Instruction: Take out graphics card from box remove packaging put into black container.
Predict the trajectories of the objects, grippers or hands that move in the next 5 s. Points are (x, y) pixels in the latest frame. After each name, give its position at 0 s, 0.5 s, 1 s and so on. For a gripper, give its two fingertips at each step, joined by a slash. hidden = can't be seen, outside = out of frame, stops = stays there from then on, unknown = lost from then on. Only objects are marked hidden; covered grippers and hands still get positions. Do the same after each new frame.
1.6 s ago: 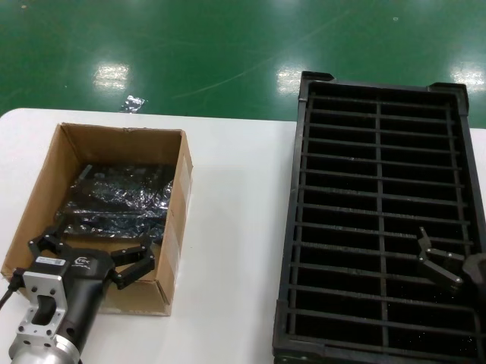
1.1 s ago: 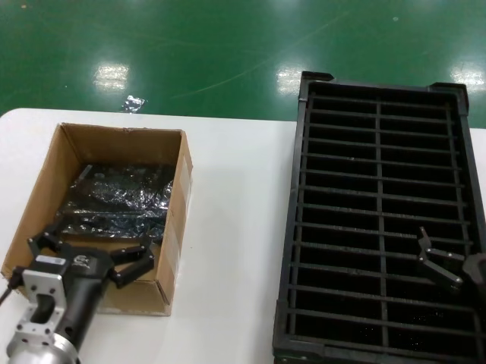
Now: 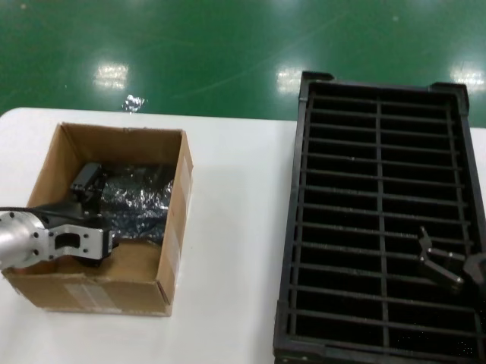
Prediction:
translucent anti-static bag: (118, 201) (118, 201) (118, 201) (119, 201) (120, 199) (113, 168) (105, 123) (164, 163) (188, 178) stops
graphics card: (118, 193) (118, 193) (118, 193) (118, 193) (119, 193) (109, 168) (98, 125) (155, 162) (176, 177) stops
robot's left gripper: (116, 175)/(116, 242) (120, 161)/(117, 217) (126, 176)/(123, 212) (120, 191)/(118, 209) (116, 200)/(115, 205) (97, 158)/(97, 162) (67, 100)/(67, 104) (150, 149)/(150, 154) (182, 156)/(181, 160) stops
robot's right gripper: (424, 230)/outside (424, 230)/outside (424, 230)/outside (424, 230)/outside (424, 230)/outside (424, 230)/outside (424, 230)/outside (424, 230)/outside (419, 228)/outside (341, 206)/(418, 188) (292, 196)/(355, 172)

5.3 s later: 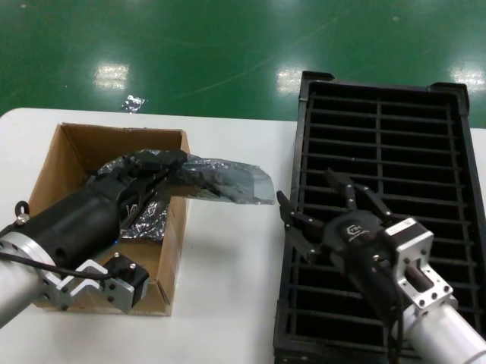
robot's right gripper: (284, 198)/(331, 176) (275, 197)/(297, 183) (254, 197)/(260, 193) (245, 189)/(248, 187) (248, 195)/(251, 192) (233, 198)/(235, 195) (228, 199)/(231, 196) (232, 207)/(235, 204) (227, 201)/(229, 198) (224, 195)/(227, 192) (225, 200)/(228, 197)

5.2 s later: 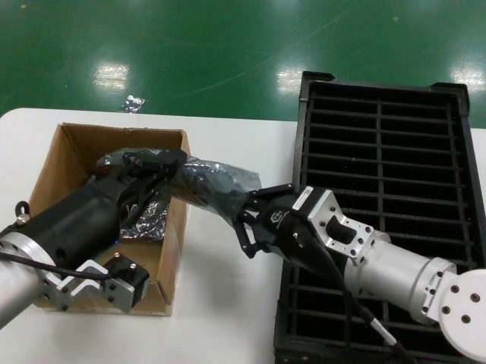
translucent anti-static bag: (184, 182) (184, 182) (183, 182) (183, 183) (182, 180) (183, 180) (186, 177) (190, 166) (193, 158) stops
graphics card: (174, 179) (174, 180) (177, 182) (179, 185) (183, 188) (197, 201) (237, 223) (288, 238) (328, 259) (329, 304) (348, 329)
robot's right gripper: (218, 198)/(221, 195) (215, 205)/(220, 197) (202, 206)/(215, 189) (198, 206)/(204, 200) (207, 200)/(211, 195) (216, 229)/(221, 223) (284, 267)/(289, 261) (374, 287)/(378, 280) (375, 287)/(379, 280) (383, 345)/(385, 336) (404, 343)/(403, 333)

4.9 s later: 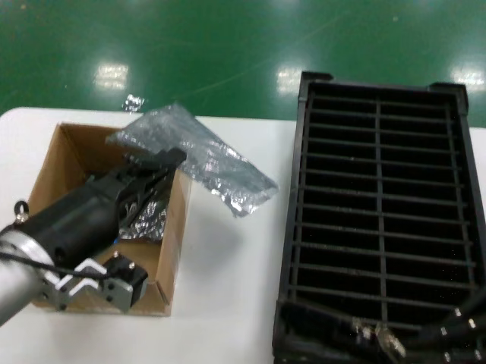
graphics card: (345, 331) (359, 321) (370, 317) (370, 314) (363, 306) (365, 297) (369, 294) (373, 297) (377, 295) (382, 292) (382, 290)
robot's right gripper: (410, 359)/(409, 348) (410, 331)/(408, 322) (418, 323)/(416, 315) (418, 319)/(416, 311) (409, 311)/(405, 303) (408, 285)/(405, 278) (404, 297)/(401, 289) (410, 295)/(408, 288) (417, 287)/(415, 280) (420, 287)/(417, 280) (418, 283)/(416, 276)

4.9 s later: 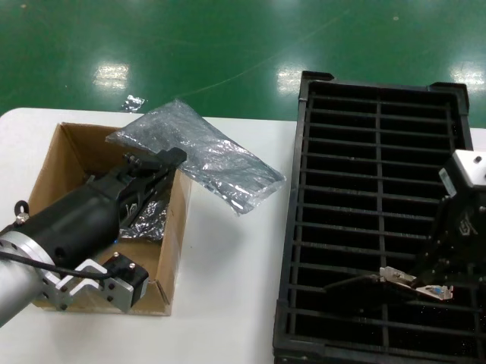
graphics card: (382, 291) (383, 287) (377, 287) (369, 295) (353, 302) (347, 307) (352, 307) stops
robot's right gripper: (419, 284)/(416, 277) (423, 276)/(420, 269) (415, 272)/(414, 269) (404, 284)/(402, 280) (388, 293)/(386, 288) (397, 297)/(390, 283) (428, 317)/(412, 278) (450, 333)/(418, 261) (405, 330)/(383, 236) (377, 182)/(352, 99) (393, 185)/(352, 107)

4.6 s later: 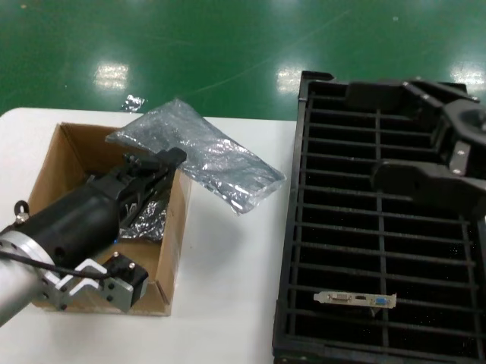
translucent anti-static bag: (197, 155) (197, 154) (197, 154) (235, 157) (228, 220) (235, 224) (237, 229) (236, 234) (236, 239) stops
robot's left gripper: (182, 156)/(181, 160) (182, 156)/(181, 160) (182, 156)/(181, 160) (189, 159)/(191, 164) (193, 223)/(197, 225) (205, 231)/(209, 233) (216, 244)/(221, 246) (190, 221)/(203, 228) (85, 127)/(107, 166) (30, 105)/(54, 169) (51, 121)/(97, 189)
robot's right gripper: (385, 167)/(357, 89) (391, 196)/(350, 123) (385, 289)/(341, 210) (384, 303)/(339, 220) (384, 303)/(339, 220) (384, 303)/(339, 220) (384, 303)/(339, 220) (384, 303)/(339, 220) (384, 303)/(339, 220) (355, 293)/(327, 217) (294, 264)/(310, 206)

